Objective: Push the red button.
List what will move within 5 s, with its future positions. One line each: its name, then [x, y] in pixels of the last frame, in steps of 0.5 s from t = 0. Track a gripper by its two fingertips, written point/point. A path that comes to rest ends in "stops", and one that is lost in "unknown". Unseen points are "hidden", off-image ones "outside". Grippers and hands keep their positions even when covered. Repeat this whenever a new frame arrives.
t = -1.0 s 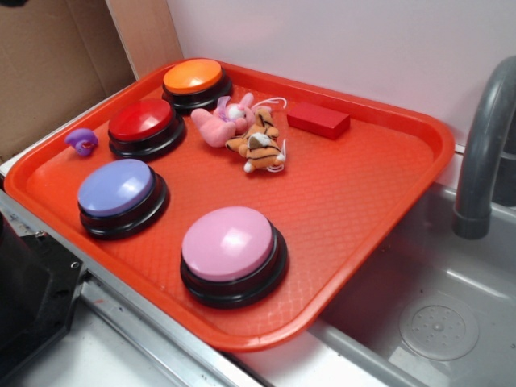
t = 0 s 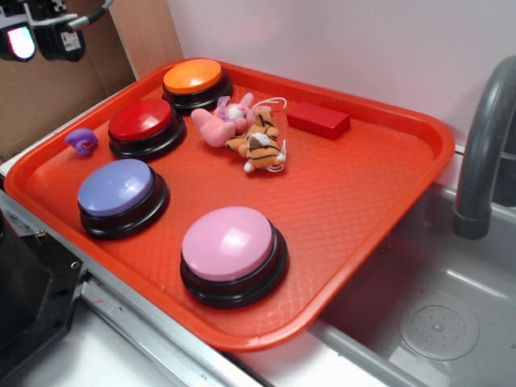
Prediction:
red button: [147, 130] [147, 130] [147, 130] [147, 131] [148, 131] [100, 160] [90, 166] stops
robot's right gripper: [38, 60]/[79, 62] [89, 57]/[125, 77] [103, 94]/[136, 114] [105, 106]/[138, 124] [109, 107]/[142, 125] [131, 130]/[165, 147] [107, 113]/[142, 127] [74, 98]/[113, 112] [55, 95]/[96, 108] [42, 92]/[87, 104] [38, 88]/[85, 98]

